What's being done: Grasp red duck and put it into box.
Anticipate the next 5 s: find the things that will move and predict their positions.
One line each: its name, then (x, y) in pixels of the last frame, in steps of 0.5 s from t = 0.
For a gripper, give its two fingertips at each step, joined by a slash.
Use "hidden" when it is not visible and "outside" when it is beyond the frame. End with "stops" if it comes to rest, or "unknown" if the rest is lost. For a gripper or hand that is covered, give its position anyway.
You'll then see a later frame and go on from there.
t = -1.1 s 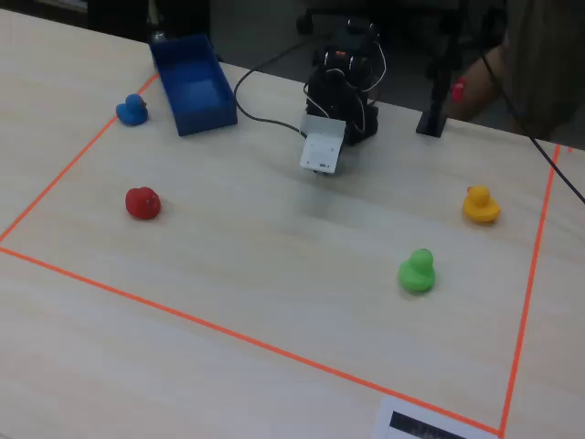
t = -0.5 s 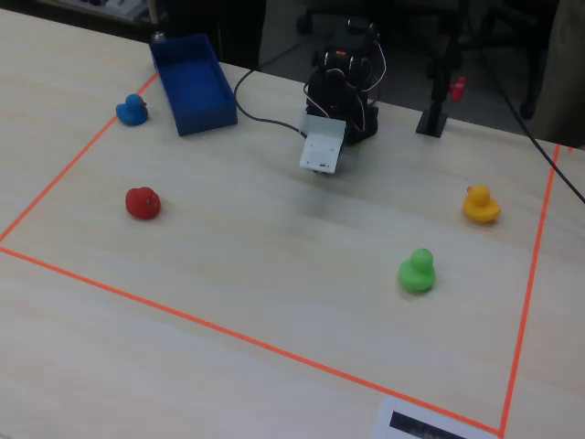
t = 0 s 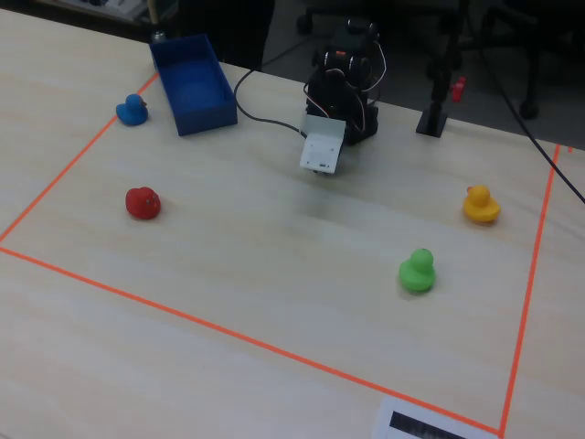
gripper: (319, 175)/(320, 175) (319, 175)/(320, 175) (319, 175)/(320, 175) (317, 178)/(317, 178) (255, 172)/(255, 172) (119, 148)/(127, 160) (117, 157)/(136, 193) (134, 179)/(157, 214) (131, 189)/(155, 224) (129, 193)/(139, 208) (127, 191)/(130, 196)

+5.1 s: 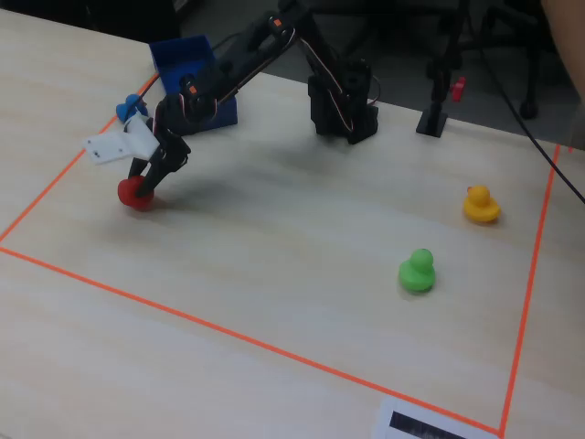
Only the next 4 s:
red rubber duck: (135, 192) (146, 62) (171, 63) (195, 63) (205, 79) (207, 105) stops
gripper: (128, 189)/(131, 193) (141, 54)/(141, 58) (193, 34)/(191, 38) (199, 58)/(198, 61) (197, 59)/(191, 72) (172, 58)/(172, 58) (302, 144)/(302, 144) (320, 173)/(320, 173) (321, 175)/(322, 175)

